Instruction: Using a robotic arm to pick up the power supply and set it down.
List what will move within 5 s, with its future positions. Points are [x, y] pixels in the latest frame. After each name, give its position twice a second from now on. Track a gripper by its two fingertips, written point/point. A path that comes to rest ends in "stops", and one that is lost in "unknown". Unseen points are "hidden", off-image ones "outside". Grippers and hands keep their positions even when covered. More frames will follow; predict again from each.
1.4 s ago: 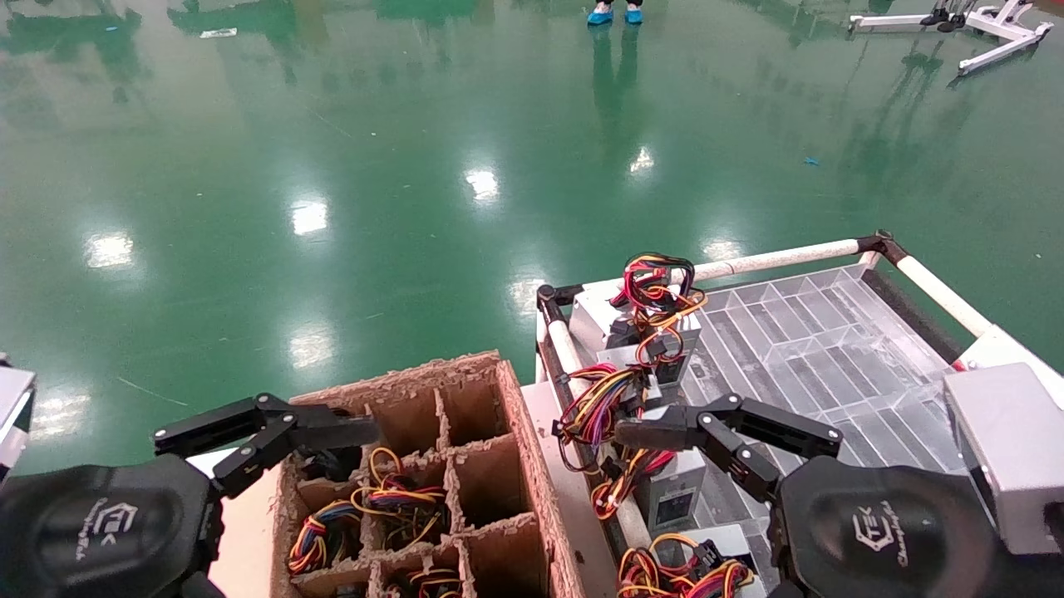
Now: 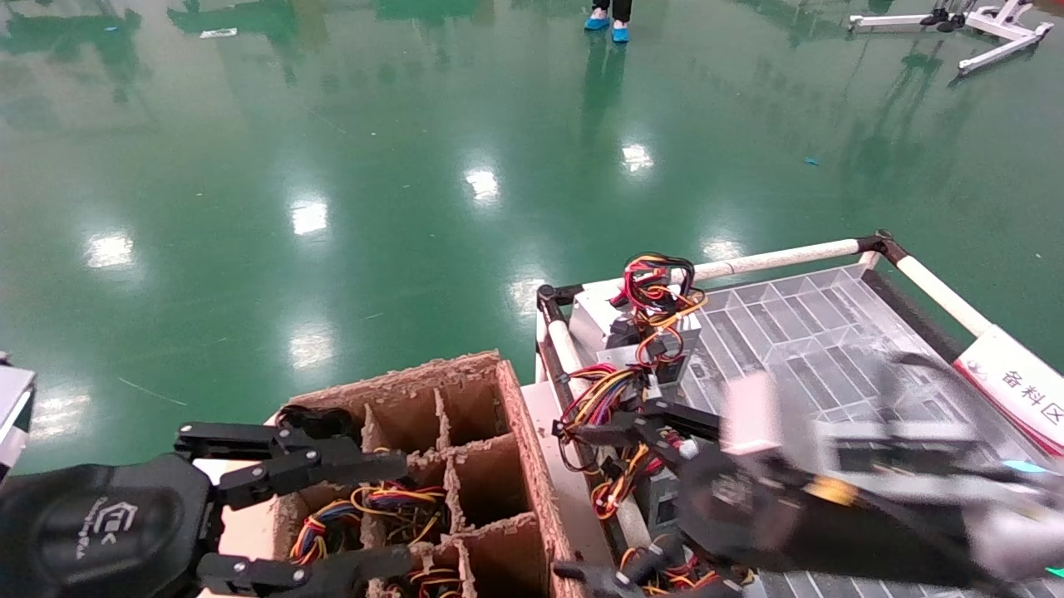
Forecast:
grey power supply with coloured cables: [404, 513] [404, 513] [404, 513] [404, 513] [404, 513] [405, 505] [421, 430] [516, 284] [708, 258] [742, 342] [700, 370]
robot's left gripper: [400, 561]/[400, 458] [409, 523]/[409, 488] [410, 509]/[410, 500] [410, 516]/[410, 494] [404, 549]/[403, 467] [386, 593]/[388, 439] outside/[378, 428] stops
robot's right gripper: [563, 556]/[577, 453] [447, 548]/[457, 458] [407, 562]/[411, 480] [402, 554]/[404, 498] [405, 539]/[406, 520] [402, 498]/[403, 492] [407, 362]/[408, 357] [533, 196]/[534, 191] [712, 171]/[713, 166] [735, 270]/[736, 266] [699, 295]/[700, 292]

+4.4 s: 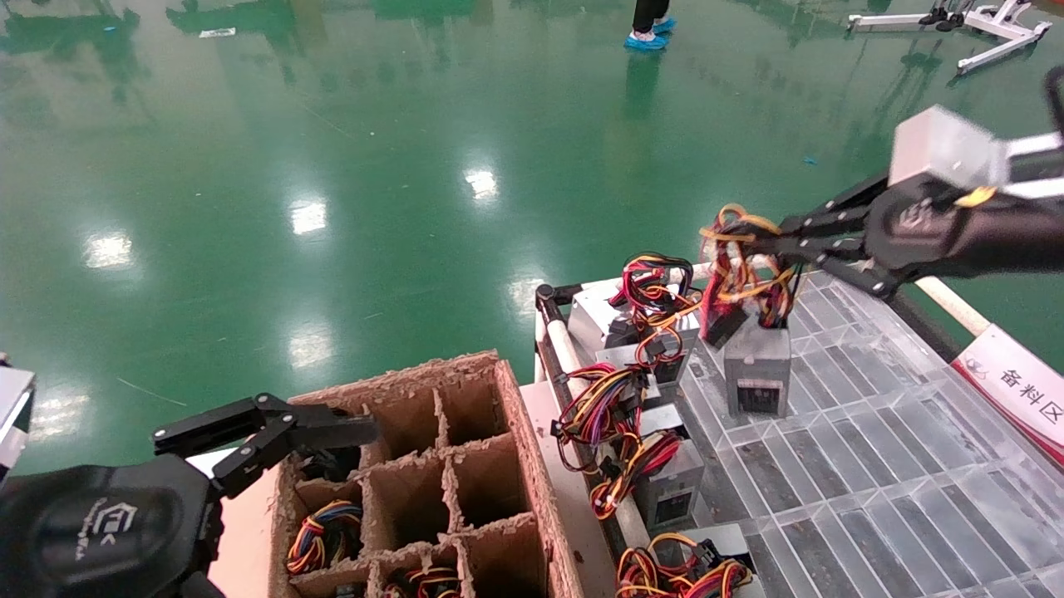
grey power supply with coloured cables: [753, 334] [698, 372] [709, 364] [712, 355] [698, 368] [692, 373] stops
robot's right gripper: [742, 253]/[743, 249] [702, 295]/[703, 291] [715, 289]/[716, 285] [734, 278]/[736, 275] [707, 298]/[708, 295] [691, 308]/[693, 302] [692, 307]/[700, 288] [697, 295]/[717, 250] [689, 306]/[717, 251] [659, 314]/[689, 258] [636, 335]/[665, 275]

